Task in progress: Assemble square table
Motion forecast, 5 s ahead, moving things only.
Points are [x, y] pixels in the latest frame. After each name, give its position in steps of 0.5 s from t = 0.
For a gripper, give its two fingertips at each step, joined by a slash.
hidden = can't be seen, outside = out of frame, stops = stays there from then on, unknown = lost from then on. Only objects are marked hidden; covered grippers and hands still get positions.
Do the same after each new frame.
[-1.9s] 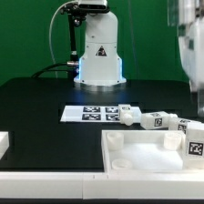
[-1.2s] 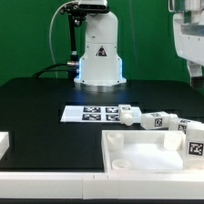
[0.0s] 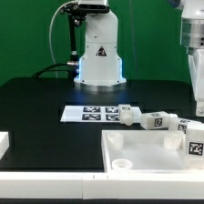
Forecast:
white table leg: [187, 127] [187, 127] [187, 127] [188, 128] [177, 112] [167, 96] [146, 97] [110, 106] [102, 110] [77, 123] [78, 124]
gripper: [198, 101]/[201, 113] [192, 109]/[194, 122] [187, 117]/[190, 131] [186, 121]/[188, 133] [191, 113]/[194, 118] [159, 88]/[169, 90] [149, 90]/[162, 91] [102, 104]/[115, 104] [95, 107]/[108, 107] [68, 120]/[81, 122] [68, 117]/[92, 120]

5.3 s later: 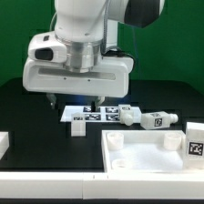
white table leg: [78, 124] [78, 124] [78, 124] [78, 124] [78, 124] [78, 124] [78, 124] [76, 124] [80, 111] [88, 95] [96, 97]
gripper: [61, 110]/[91, 111] [58, 106]/[89, 111] [67, 113]/[98, 113] [64, 112]/[94, 115] [62, 113]/[92, 116] [68, 117]/[98, 117] [62, 121]/[91, 122] [64, 123]/[87, 124] [77, 112]/[90, 112] [79, 94]/[93, 94] [93, 92]/[110, 92]

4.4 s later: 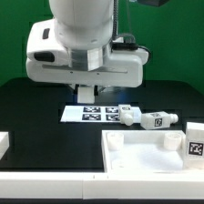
white table leg: [86, 94] [95, 97] [102, 98] [105, 98] [107, 99] [106, 104] [112, 111] [122, 120] [124, 128] [126, 138] [126, 144]
gripper: [79, 92]/[94, 93] [89, 93]/[105, 94] [92, 91]/[109, 92] [106, 91]/[125, 92] [98, 86]/[117, 89] [98, 93]/[118, 95] [95, 95]/[115, 98] [111, 109]/[131, 111] [114, 118]/[133, 119] [115, 126]/[134, 127] [116, 135]/[134, 136]

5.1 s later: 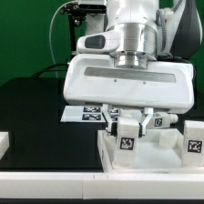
white square tabletop: [149, 151] [149, 151] [149, 151] [149, 151] [151, 152] [154, 152] stops
white table leg: [194, 145] [194, 145] [194, 145] [194, 145] [195, 146] [197, 147] stops
gripper: [116, 135]/[135, 137] [108, 134]/[139, 137] [96, 124]/[141, 123] [107, 134]/[150, 132] [112, 134]/[140, 133] [113, 135]/[131, 137] [113, 135]/[126, 140] [106, 133]/[134, 142] [102, 133]/[135, 142] [106, 133]/[149, 137] [105, 137]/[147, 135]

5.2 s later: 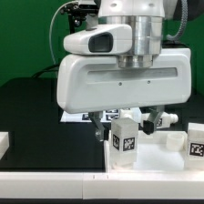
gripper: [106, 139]/[144, 134] [112, 138]/[137, 135] [117, 138]/[136, 140] [112, 137]/[126, 141] [120, 135]/[122, 141] [123, 133]/[126, 142] [112, 134]/[141, 144] [111, 136]/[141, 142] [122, 137]/[133, 142] [136, 142]/[132, 148] [134, 140]/[130, 150]

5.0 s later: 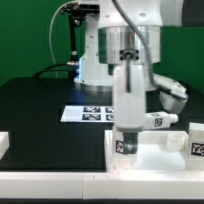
gripper: [134, 140]/[130, 150] [120, 134]/[140, 146] [110, 136]/[145, 144] [119, 138]/[131, 143] [127, 138]/[126, 144] [130, 138]/[126, 143] [127, 131]/[139, 141] [116, 133]/[149, 141] [108, 134]/[149, 139] [106, 137]/[140, 140] [116, 137]/[133, 140]

